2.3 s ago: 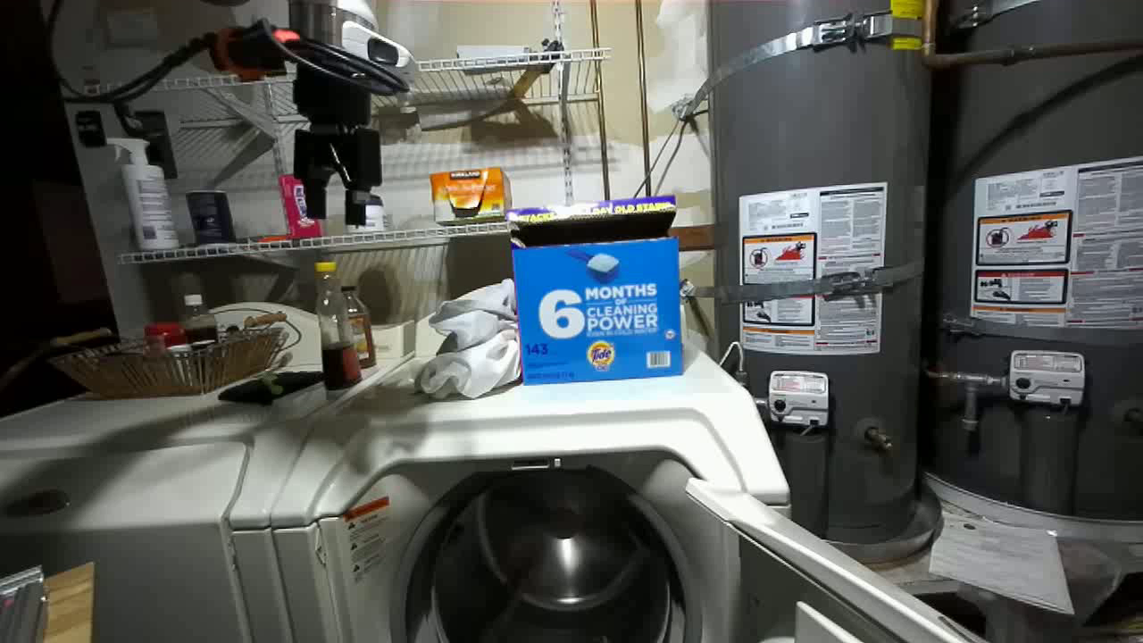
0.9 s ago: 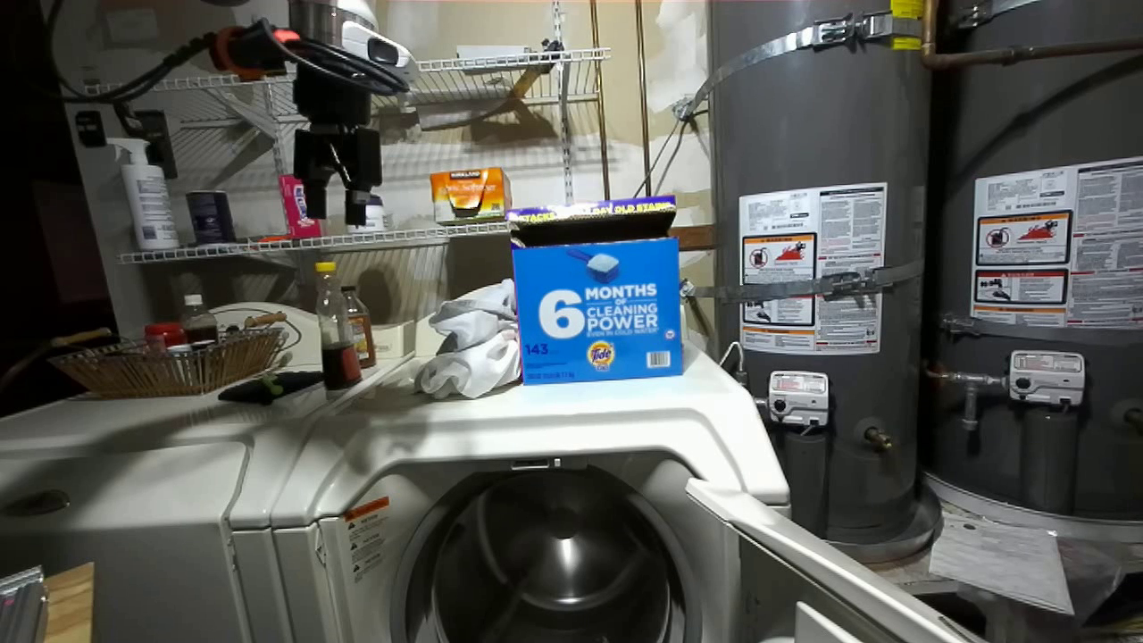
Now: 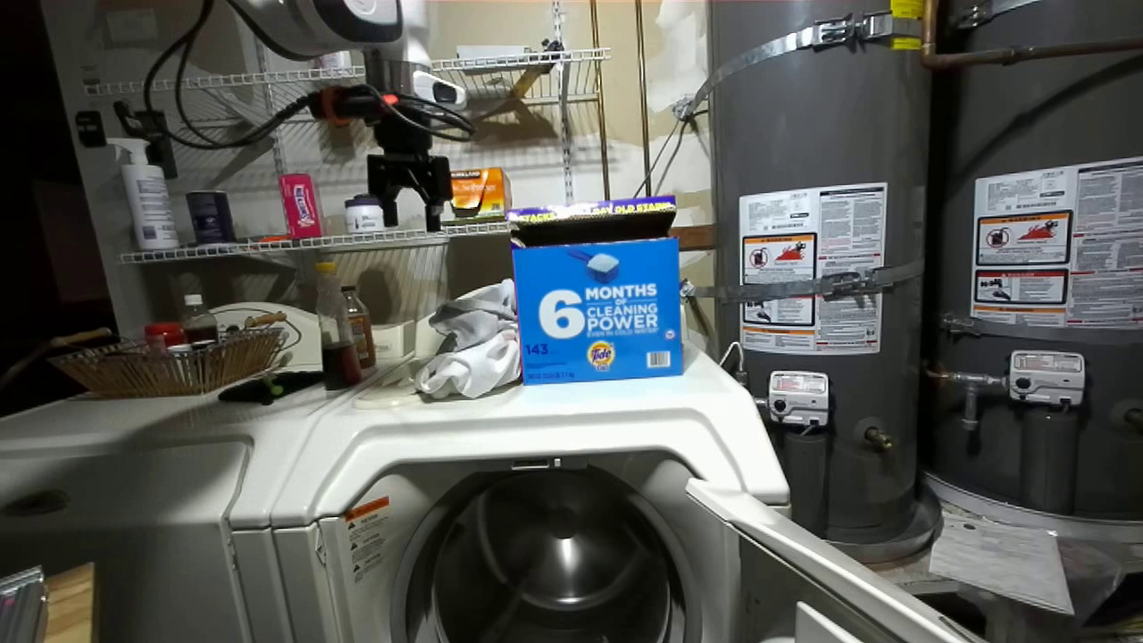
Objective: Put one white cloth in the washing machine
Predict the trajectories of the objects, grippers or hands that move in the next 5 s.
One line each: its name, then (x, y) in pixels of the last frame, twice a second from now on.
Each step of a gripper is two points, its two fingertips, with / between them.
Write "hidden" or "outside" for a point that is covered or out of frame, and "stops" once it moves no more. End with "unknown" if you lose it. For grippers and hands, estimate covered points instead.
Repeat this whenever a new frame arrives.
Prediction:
large grey-white cloth: (486, 321) (486, 321) (486, 321) (487, 321) (487, 321) (485, 320) (474, 308) (452, 275) (429, 241) (420, 228) (429, 218)
gripper: (435, 231)/(396, 227) (461, 294)/(433, 292) (464, 300)/(435, 298) (468, 320)/(446, 320) (486, 323)/(476, 327) (478, 325)/(475, 326) (453, 311)/(452, 311) (424, 242)/(423, 243) (390, 194)/(389, 195) (379, 167)/(379, 168) (395, 148)/(396, 149)

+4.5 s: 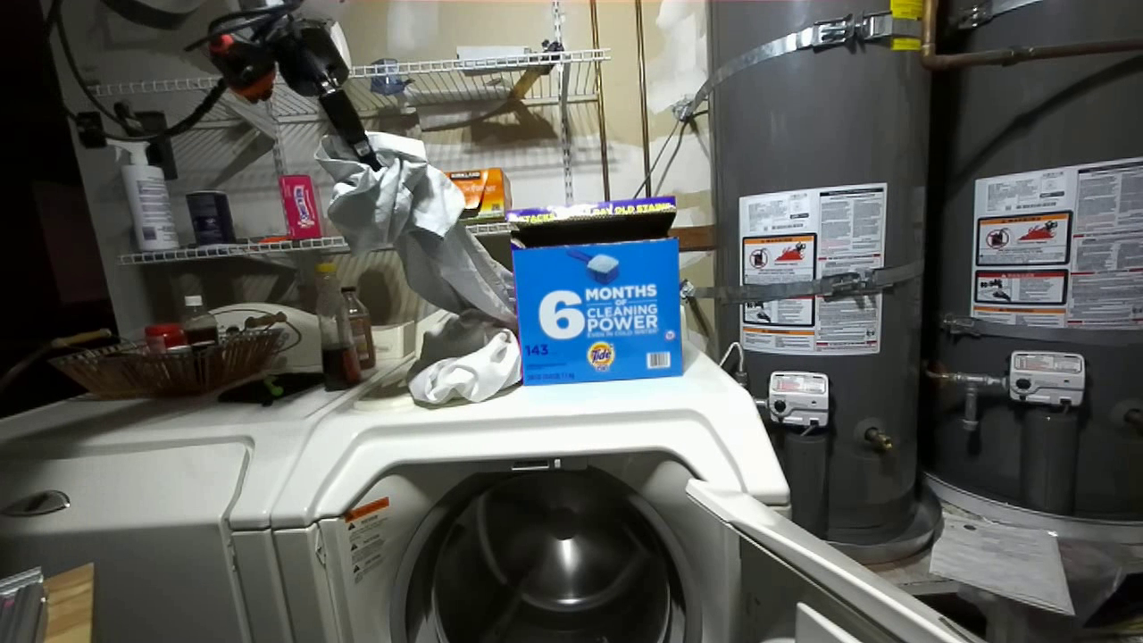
large grey-white cloth: (420, 229) (428, 219) (433, 195) (438, 170) (433, 149) (408, 143) (426, 177) (460, 263) (455, 308) (456, 319) (457, 332)
gripper: (379, 169)/(379, 170) (394, 150)/(395, 151) (408, 115)/(409, 116) (415, 90)/(417, 91) outside outside outside (432, 117)/(432, 116) (428, 166)/(428, 165) (413, 232)/(413, 230) (418, 281)/(419, 279)

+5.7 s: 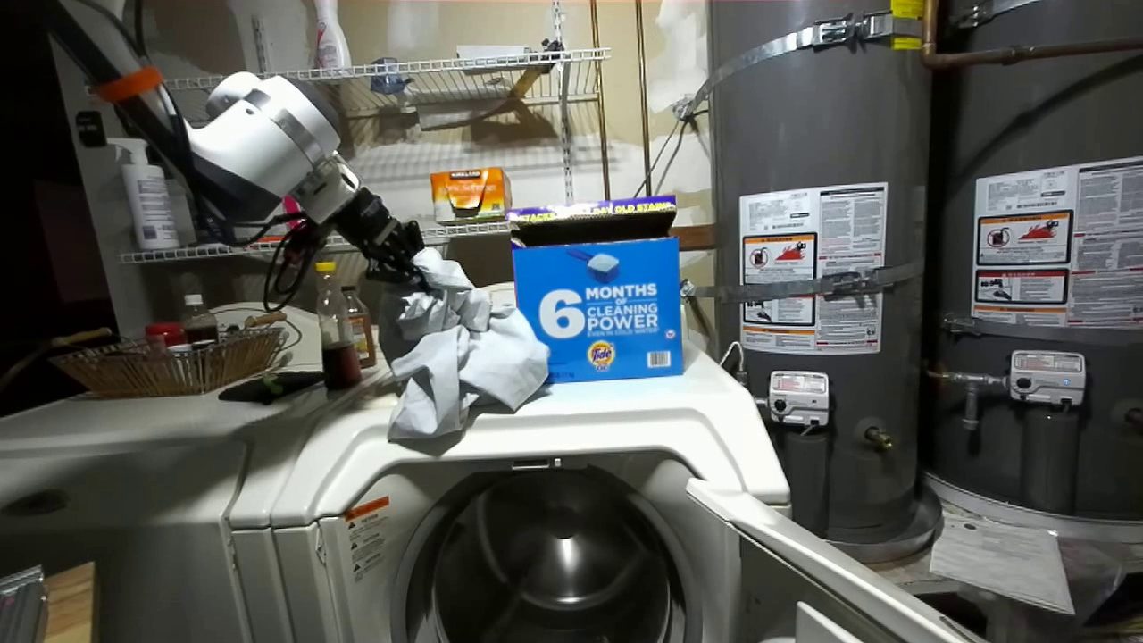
large grey-white cloth: (459, 350) (459, 362) (464, 369) (464, 370) (466, 368) (469, 369) (468, 369) (456, 360) (444, 352) (436, 345) (428, 338)
gripper: (432, 287)/(433, 285) (442, 330)/(443, 328) (461, 345)/(462, 344) (459, 343)/(459, 341) (459, 337)/(459, 337) (505, 337)/(500, 340) (541, 361)/(519, 361) (515, 399)/(497, 380) (471, 402)/(465, 381) (456, 378)/(455, 371) (441, 321)/(441, 321)

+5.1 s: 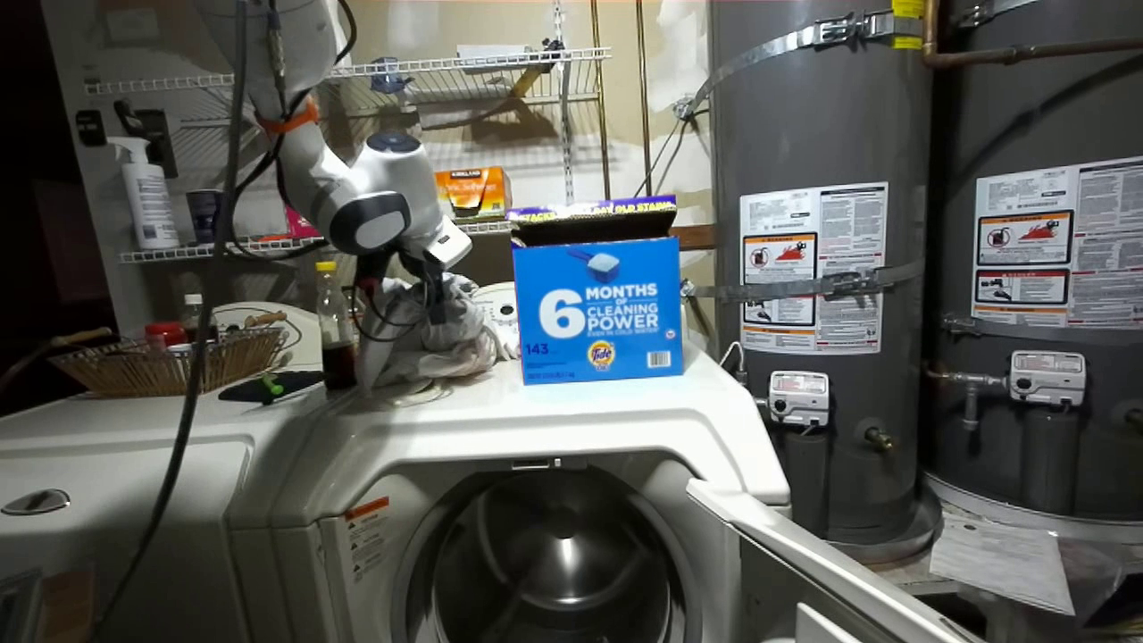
large grey-white cloth: (427, 338) (411, 284) (398, 245) (413, 303) (438, 344) (446, 384) (439, 420) (434, 499) (422, 550) (438, 559) (460, 572)
gripper: (441, 310)/(441, 310) (441, 219)/(441, 219) (405, 201)/(405, 201) (428, 257)/(428, 257) (474, 311)/(474, 311) (473, 359)/(473, 359) (467, 378)/(467, 378) (447, 464)/(447, 464) (447, 506)/(447, 506) (451, 511)/(451, 511) (497, 532)/(497, 532)

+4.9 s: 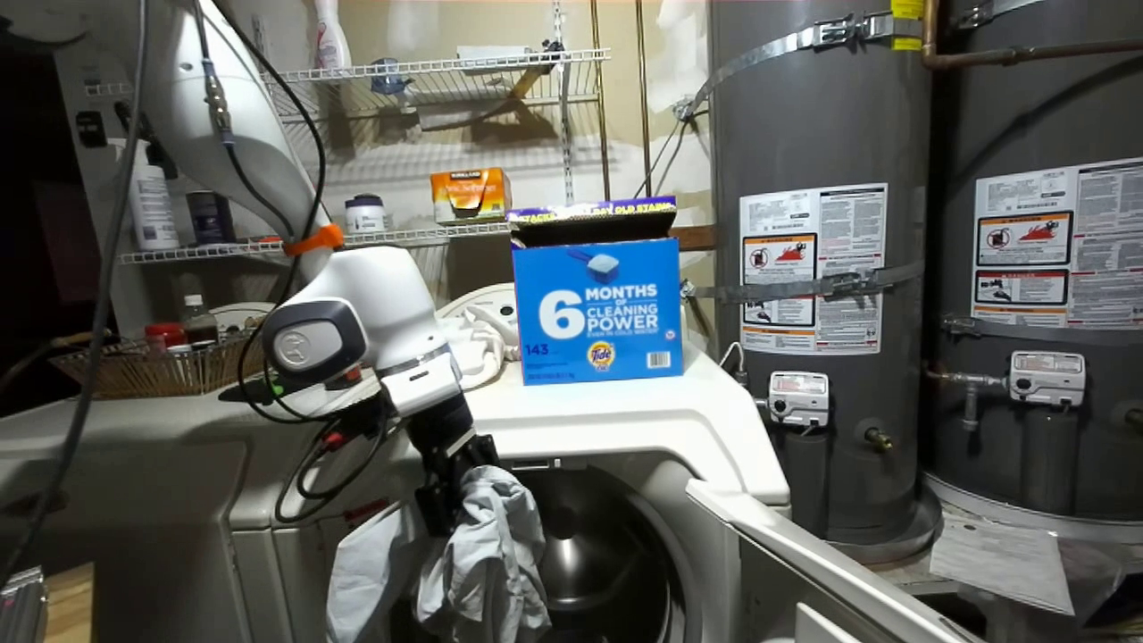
large grey-white cloth: (450, 566) (478, 581) (499, 622) (527, 636) (548, 629) hidden hidden (521, 614) stops
gripper: (483, 522)/(483, 522) (515, 544)/(515, 544) (505, 596)/(505, 596) outside (528, 628)/(528, 628) (538, 626)/(538, 626) (565, 533)/(565, 533) (529, 519)/(529, 519) (525, 513)/(525, 513) (523, 519)/(523, 519) (511, 501)/(511, 501)

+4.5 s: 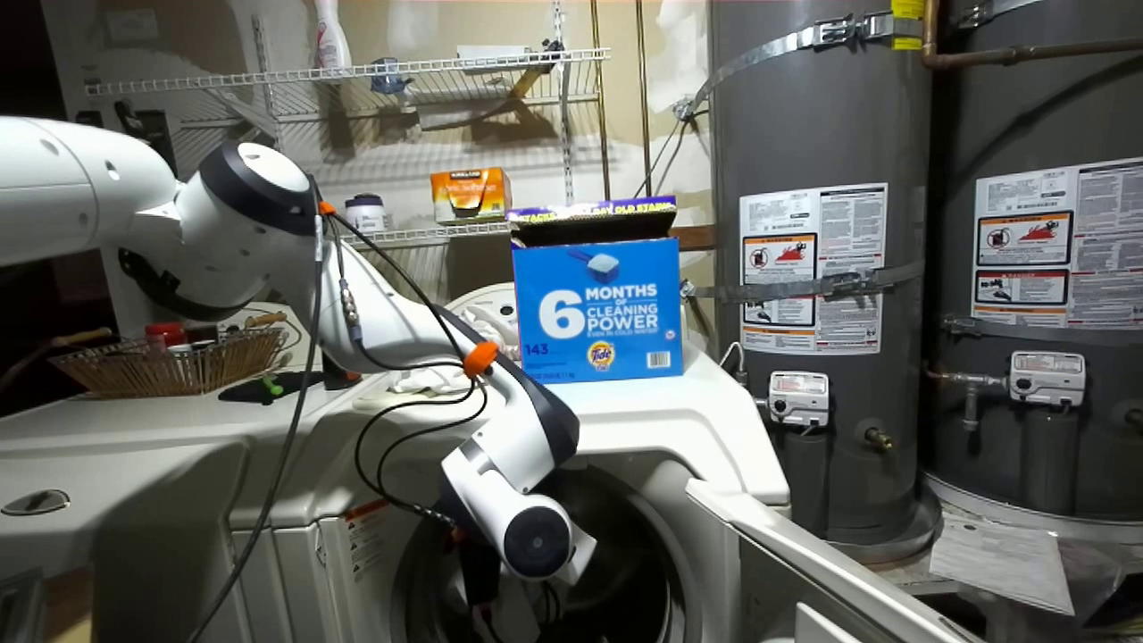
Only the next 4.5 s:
large grey-white cloth: (521, 618) (520, 621) (518, 625) (530, 629) (540, 633) stops
gripper: (523, 518)/(523, 518) (510, 501)/(510, 501) (504, 501)/(504, 501) (503, 505)/(501, 498) (503, 522)/(494, 492) (502, 564)/(497, 511) (504, 634)/(501, 570) (511, 624)/(499, 559) (475, 539)/(452, 496) (465, 380)/(432, 370)

